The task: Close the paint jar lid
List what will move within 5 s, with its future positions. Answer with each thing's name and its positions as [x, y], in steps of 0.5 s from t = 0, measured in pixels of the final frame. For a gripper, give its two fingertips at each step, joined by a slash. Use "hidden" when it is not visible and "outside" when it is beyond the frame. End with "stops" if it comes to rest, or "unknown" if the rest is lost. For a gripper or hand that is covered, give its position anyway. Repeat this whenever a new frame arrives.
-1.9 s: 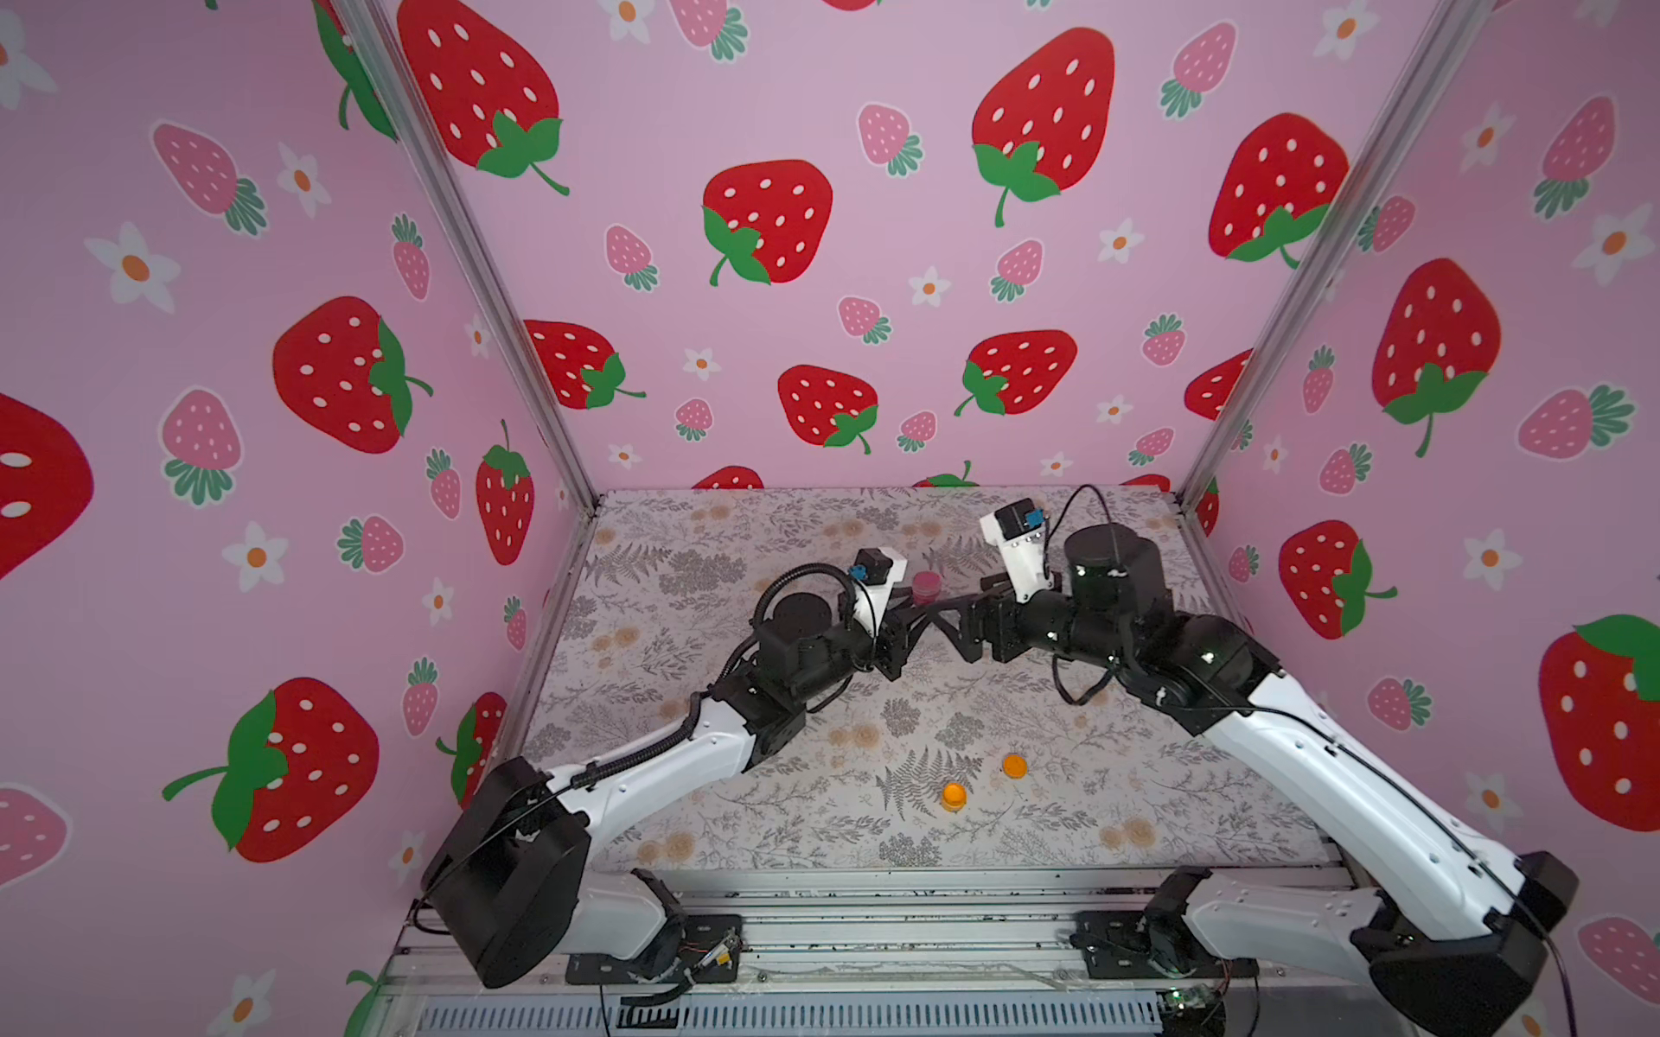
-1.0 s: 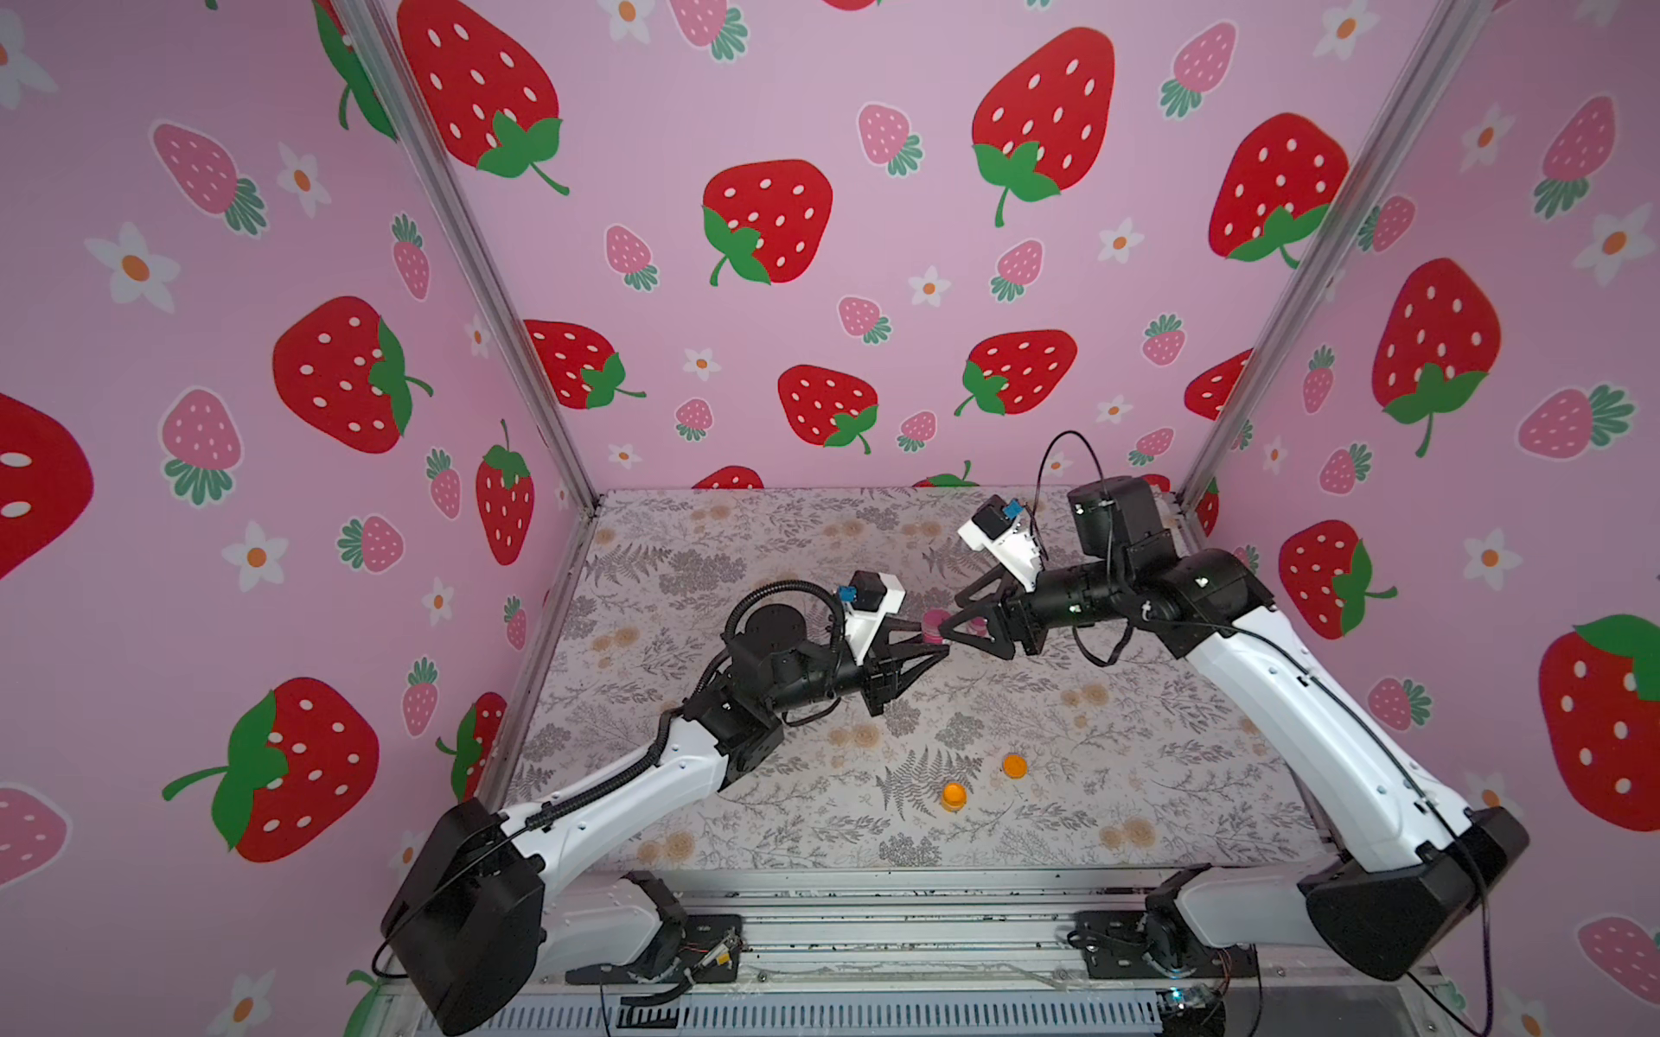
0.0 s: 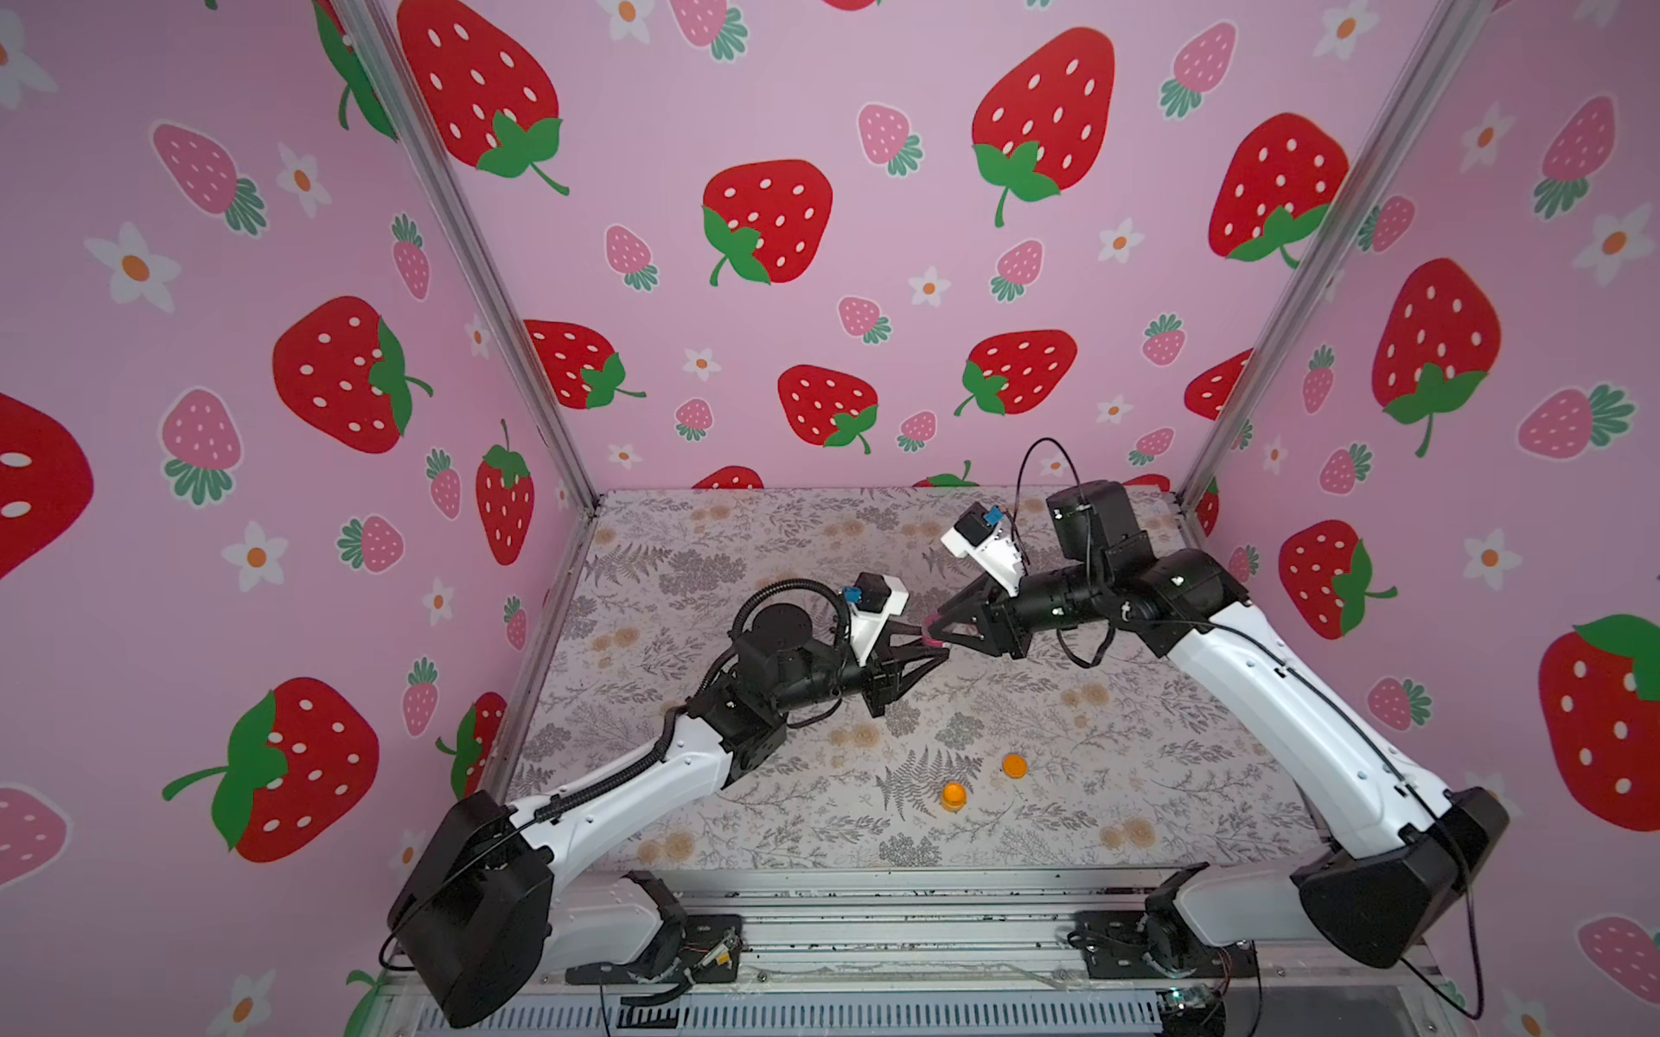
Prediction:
pink paint jar: [934, 633] [926, 610] [926, 595] [926, 618] [926, 638] [925, 635] [924, 630] [924, 619] [929, 600] [929, 635] [929, 648]
robot's left gripper: [938, 638]/[948, 654] [929, 604]/[944, 616] [926, 587]/[941, 599] [931, 625]/[942, 642] [932, 643]/[942, 661] [932, 644]/[942, 661] [933, 646]/[942, 663] [925, 612]/[940, 625] [925, 606]/[939, 619] [934, 650]/[942, 668] [933, 651]/[942, 669]
robot's right gripper: [930, 632]/[938, 616] [915, 601]/[932, 590] [916, 602]/[963, 578] [948, 611]/[973, 579] [933, 633]/[946, 606] [930, 639]/[941, 615] [927, 643]/[934, 627] [911, 608]/[929, 598] [928, 600]/[975, 574] [944, 627]/[963, 594] [933, 653]/[945, 623]

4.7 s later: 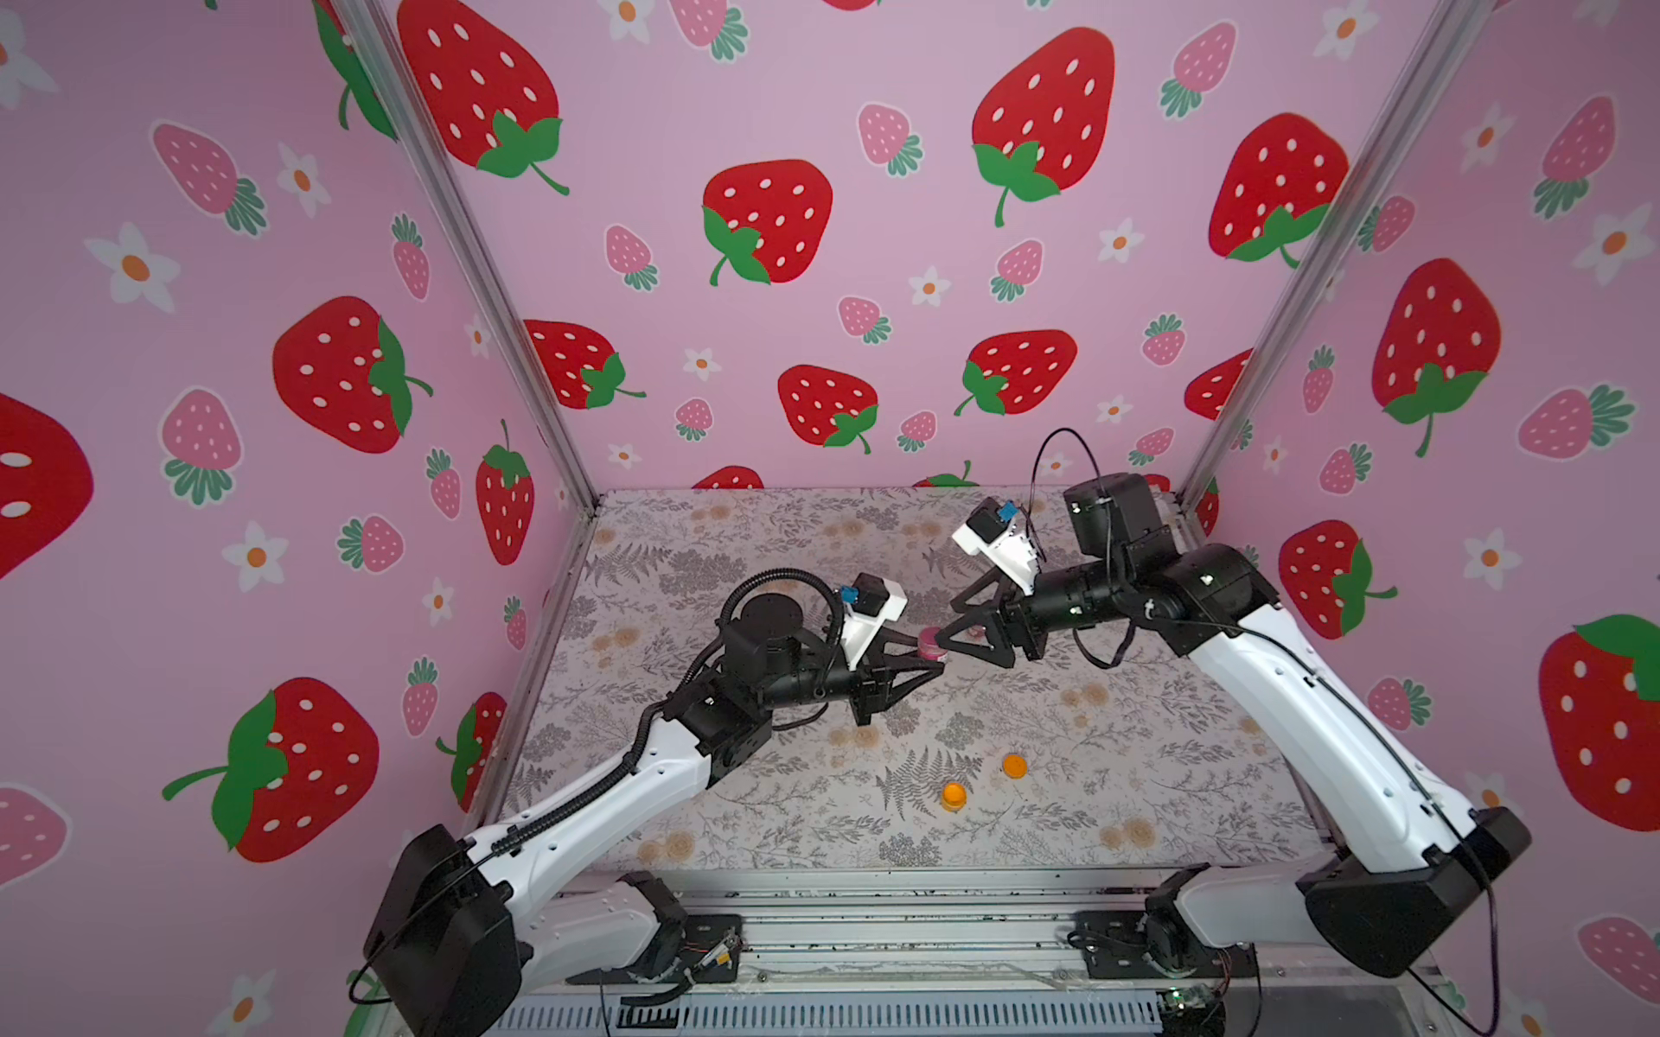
pink paint jar: [929, 648] [929, 648] [927, 645] [922, 623] [922, 604] [925, 625] [929, 646] [929, 633] [929, 620] stops
robot's left gripper: [933, 651]/[942, 669] [934, 651]/[942, 669] [933, 652]/[942, 669] [923, 616]/[938, 628] [920, 604]/[934, 616] [933, 641]/[940, 658] [932, 649]/[939, 666] [932, 648]/[940, 664] [932, 630]/[946, 644] stops
robot's right gripper: [938, 640]/[953, 607] [932, 650]/[942, 622] [925, 649]/[933, 630] [908, 610]/[927, 600] [908, 604]/[955, 576] [931, 623]/[950, 591] [923, 640]/[935, 611] [923, 644]/[932, 625] [903, 623]/[941, 602] [915, 607]/[965, 590] [911, 624]/[954, 610]

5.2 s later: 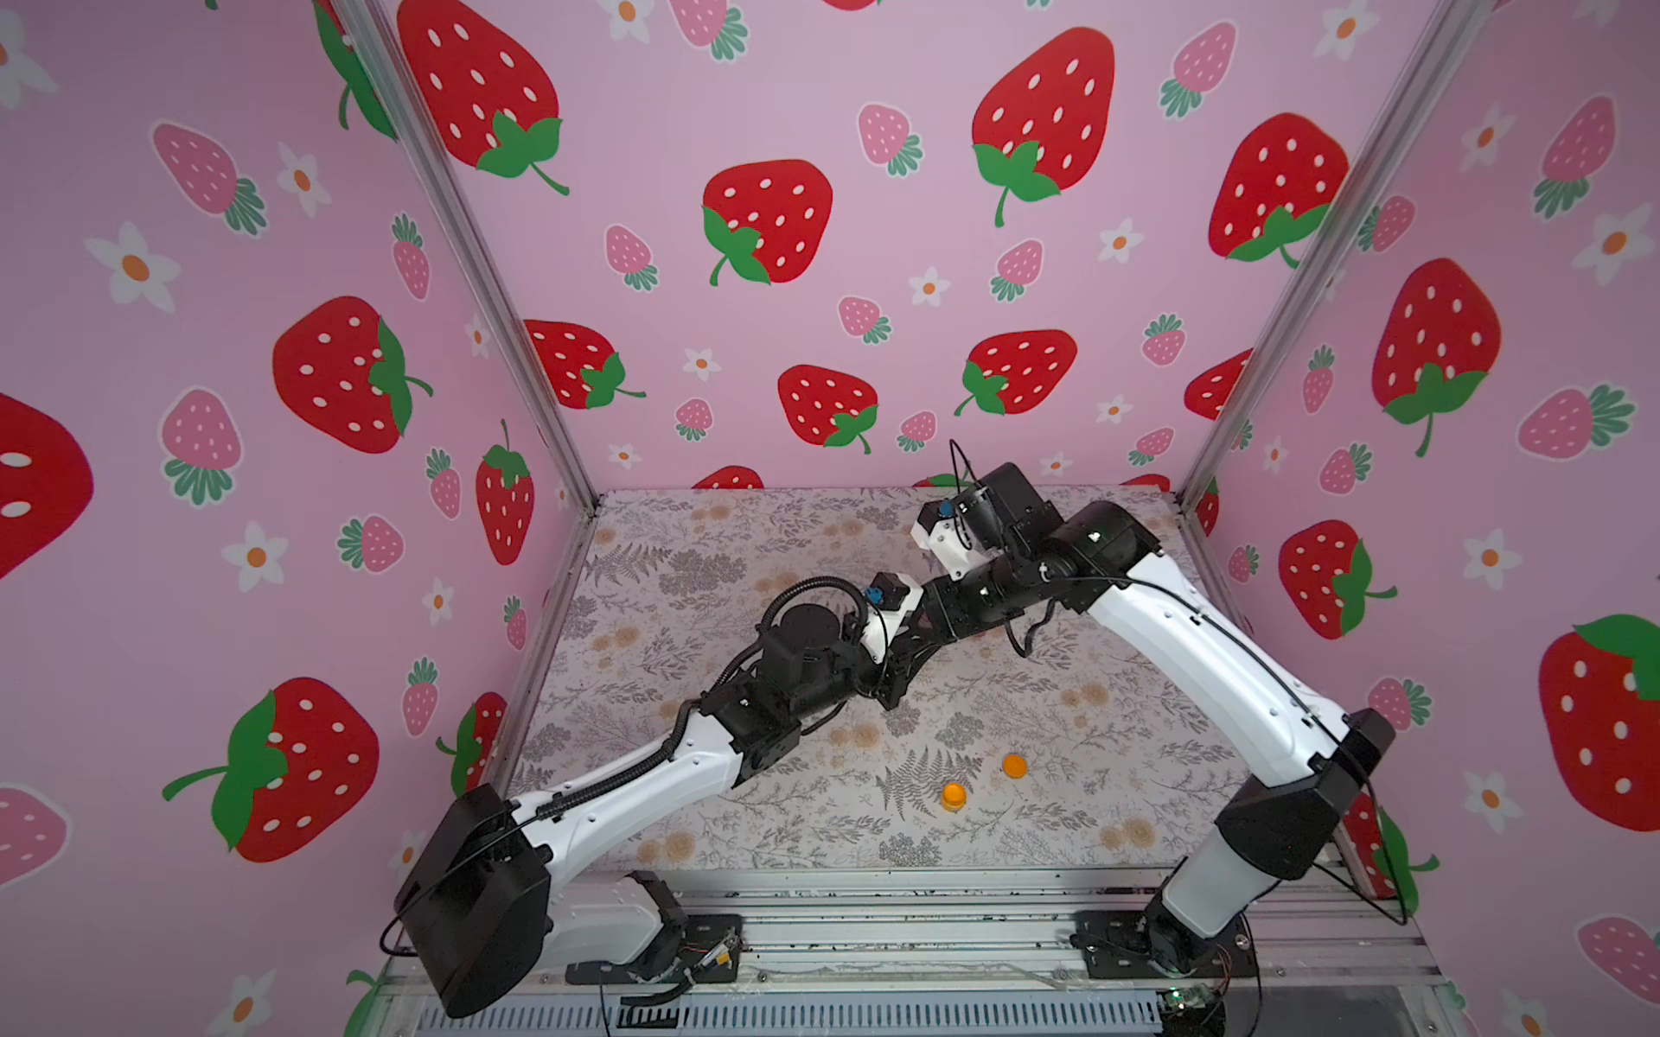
robot's left gripper: [930, 626]/[944, 641] [903, 618]/[941, 654] [836, 664]/[890, 694] [818, 673]/[873, 691] [815, 678]/[870, 697] [811, 682]/[867, 697] [818, 679]/[871, 698] [823, 693]/[876, 717] stops
robot's right gripper: [912, 627]/[941, 617] [920, 631]/[941, 624] [924, 625]/[946, 619] [928, 637]/[948, 631] [923, 636]/[957, 627] [954, 624]/[1001, 614] [988, 784]/[1026, 764] [961, 831]/[1000, 805] [953, 810]/[990, 790] [953, 799]/[984, 784] [957, 790]/[982, 780]

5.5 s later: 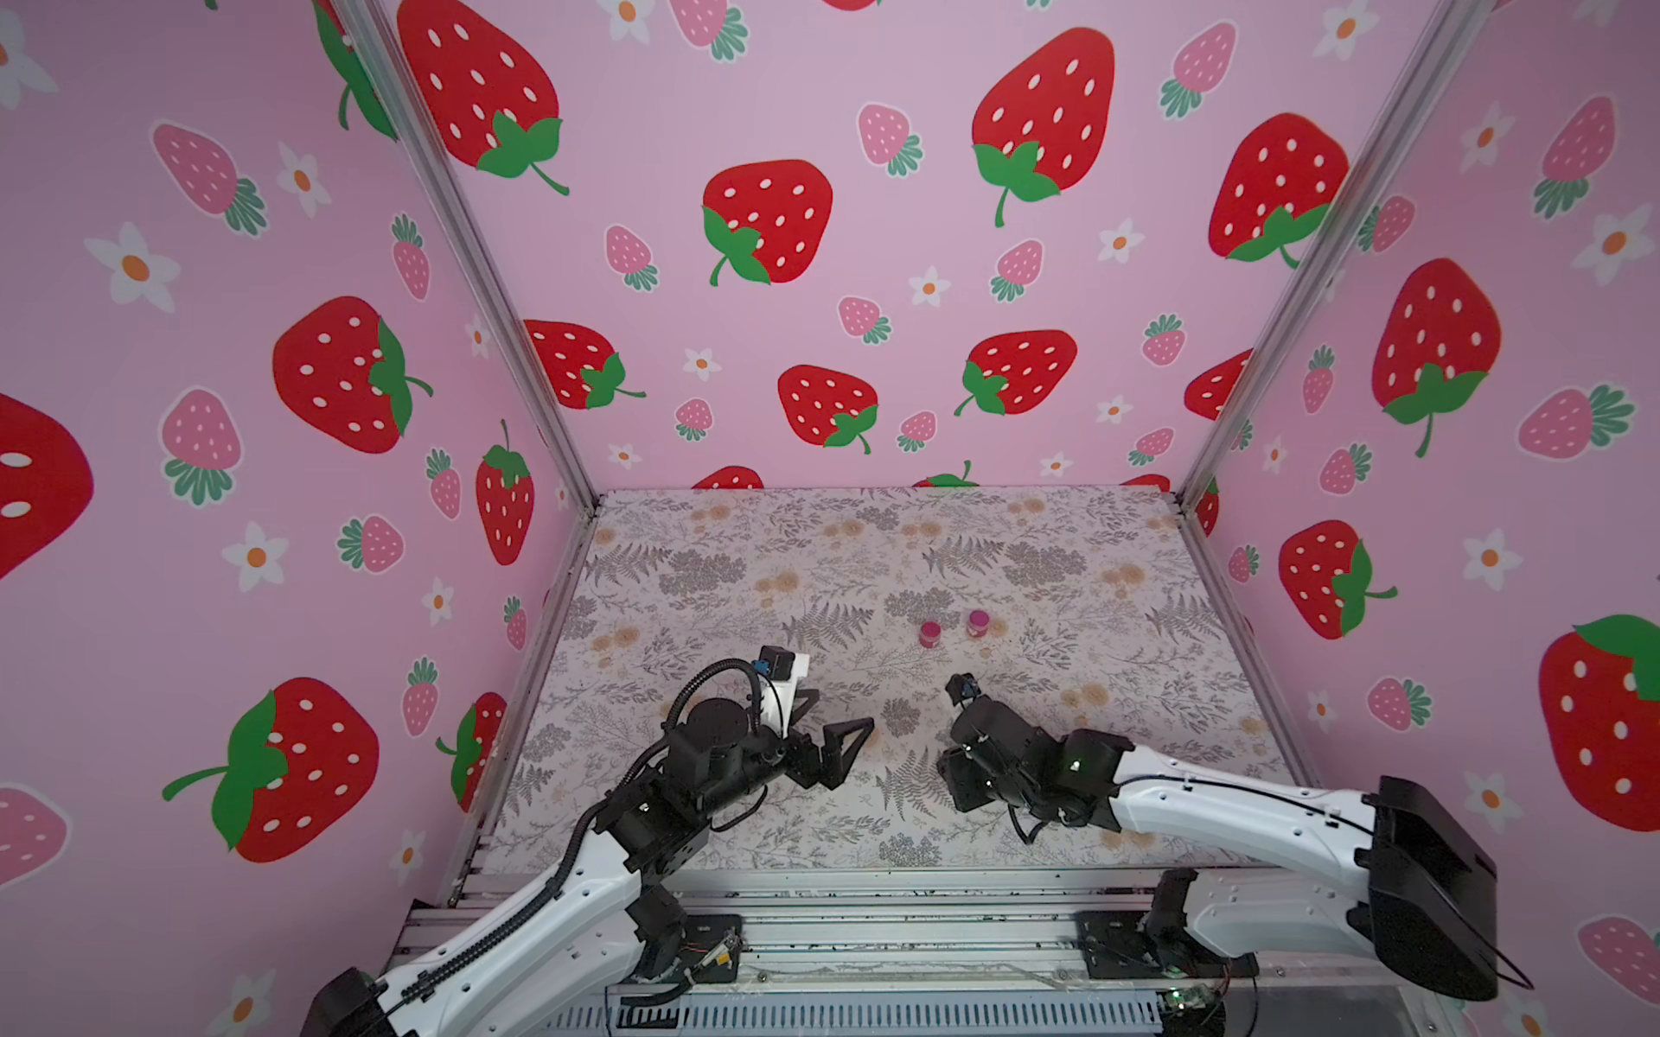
orange paint jar: hidden [947, 651] [947, 638] [947, 644] [947, 650] [935, 640] [923, 637] [916, 641] stops
robot's left gripper: [820, 695]/[871, 723] [861, 663]/[907, 709] [928, 629]/[955, 674] [937, 642]/[955, 674] [943, 651]/[952, 670] [937, 643]/[946, 660] [924, 628]/[933, 647] [917, 642]/[927, 661] stops
robot's right gripper: [955, 760]/[977, 752] [946, 651]/[967, 648] [937, 638]/[955, 635] [935, 654]/[951, 651] [932, 656]/[947, 653] [930, 651]/[973, 644] [1008, 708]/[1067, 714] [1008, 766]/[1057, 768] [1013, 770]/[1052, 771] [1022, 773]/[1052, 772] [1027, 772]/[1051, 772]

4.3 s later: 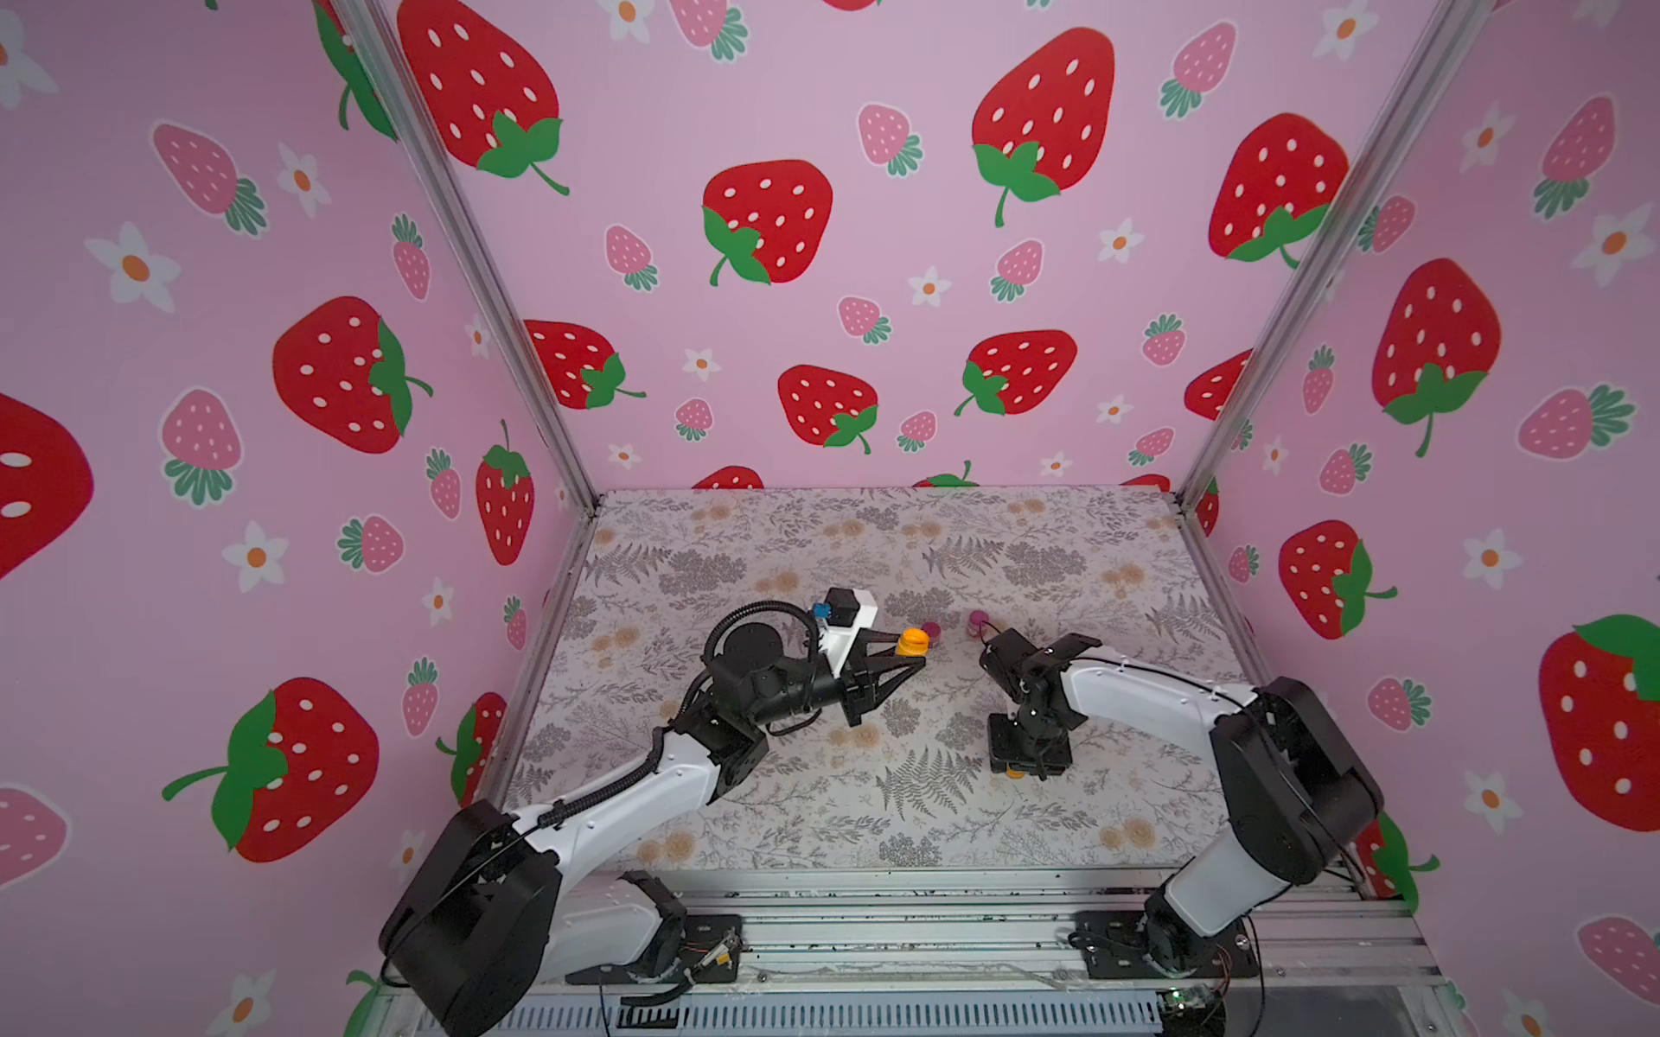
orange paint jar: [910, 646] [910, 647] [912, 658] [923, 676] [932, 683] [934, 687] [934, 687] [936, 697] [936, 709] [933, 722] [928, 737]
orange jar lid: [1014, 765] [1014, 765] hidden [996, 661] [975, 667] [960, 674] [958, 674] [955, 682] [953, 694] [947, 708] [941, 725]
robot's left gripper: [913, 643]/[923, 661] [912, 646]/[922, 664] [911, 652]/[922, 670] [925, 674]/[935, 694] [936, 680]/[946, 702] [937, 683]/[947, 705] [937, 683]/[947, 705] [941, 691]/[951, 713] [943, 703]/[952, 726] [940, 718]/[949, 741] [936, 736]/[944, 758]
robot's right gripper: [1018, 773]/[1055, 772] [1025, 772]/[1050, 772] [1018, 734]/[1042, 735] [989, 663]/[1009, 662] [958, 672]/[972, 671] [946, 678]/[959, 677] [945, 682]/[958, 681] [943, 691]/[957, 690] [942, 701]/[956, 699] [937, 718]/[950, 713] [932, 738]/[942, 728]

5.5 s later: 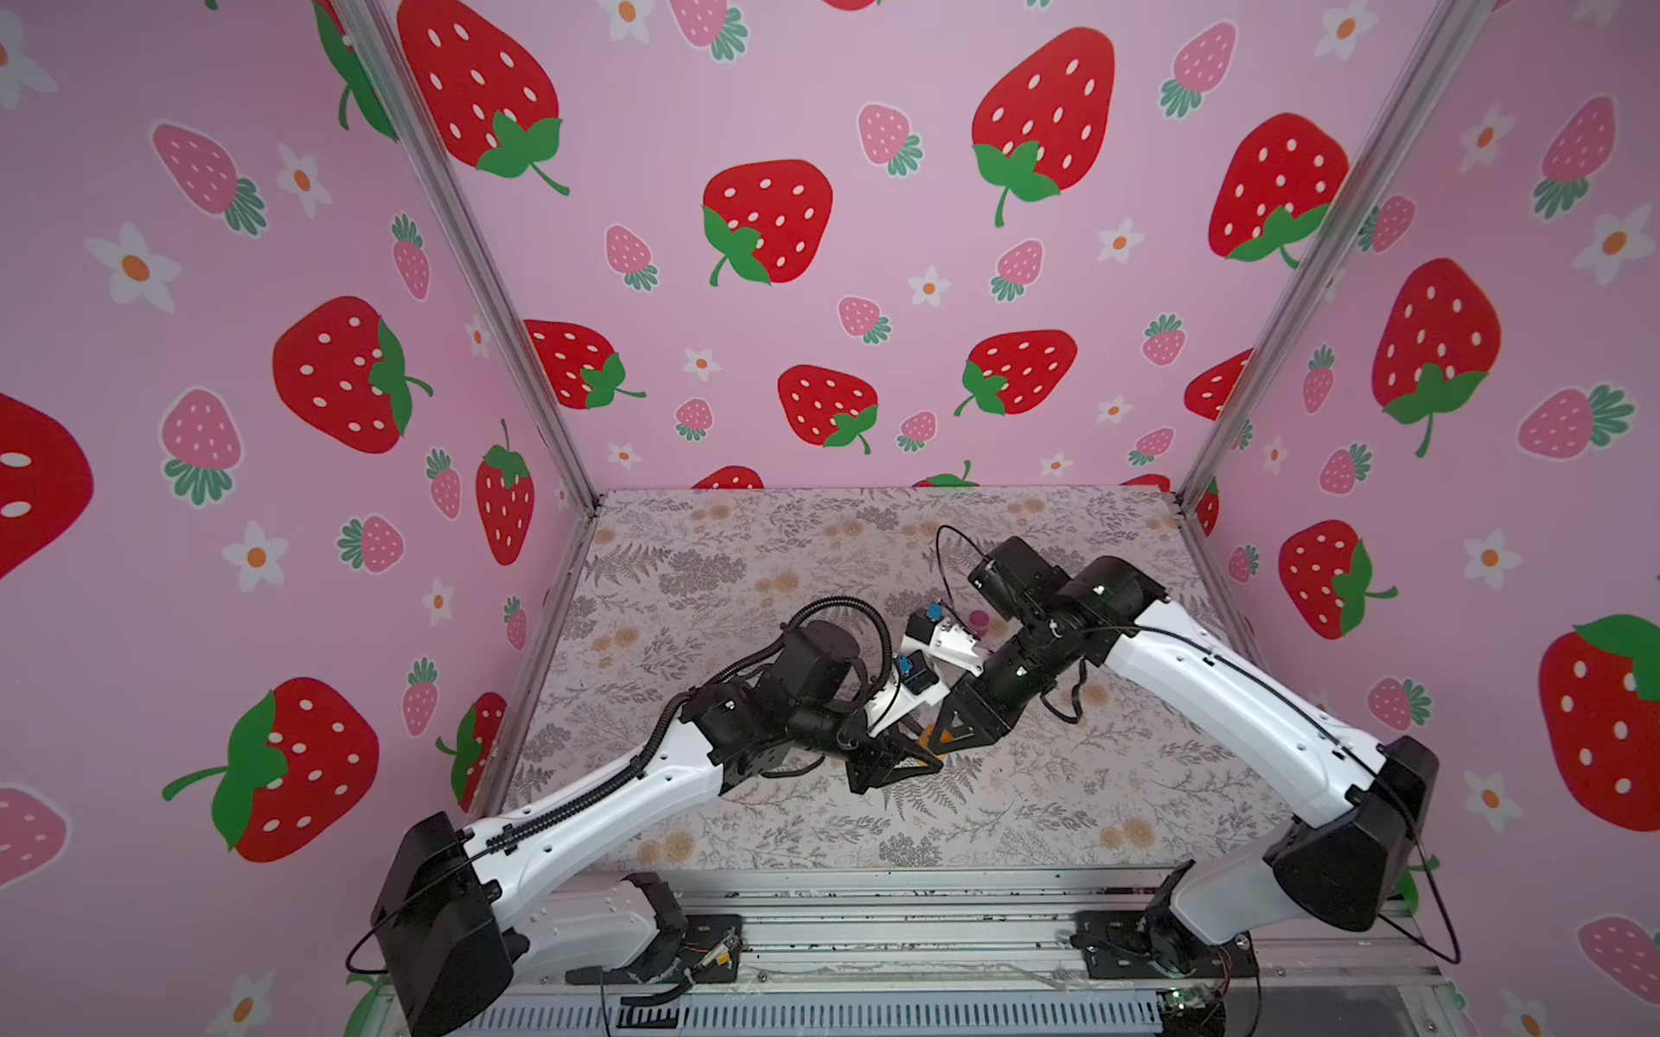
orange paint jar: [923, 744] [918, 756] [906, 757] [894, 711] [890, 696] [903, 671] [913, 671] [908, 675] [905, 677] [913, 682] [923, 690]
orange jar lid: [936, 734] [929, 746] [915, 744] [904, 706] [903, 702] [936, 692] [996, 690] [996, 722] [996, 741] stops
robot's left gripper: [935, 747]/[942, 769] [930, 759]/[937, 780] [916, 758]/[925, 778] [890, 705]/[903, 725] [874, 694]/[888, 713] [904, 668]/[919, 688] [916, 666]/[930, 688] [909, 669]/[923, 691] [908, 670]/[922, 692] [919, 679]/[932, 700] [925, 686]/[937, 707]
robot's right gripper: [930, 750]/[939, 737] [924, 762]/[931, 749] [911, 764]/[917, 750] [889, 717]/[903, 707] [881, 719]/[899, 714] [923, 697]/[939, 695] [981, 696]/[1000, 700] [1003, 741]/[1028, 743] [1000, 733]/[1048, 734] [965, 656]/[1002, 652] [916, 695]/[955, 690]

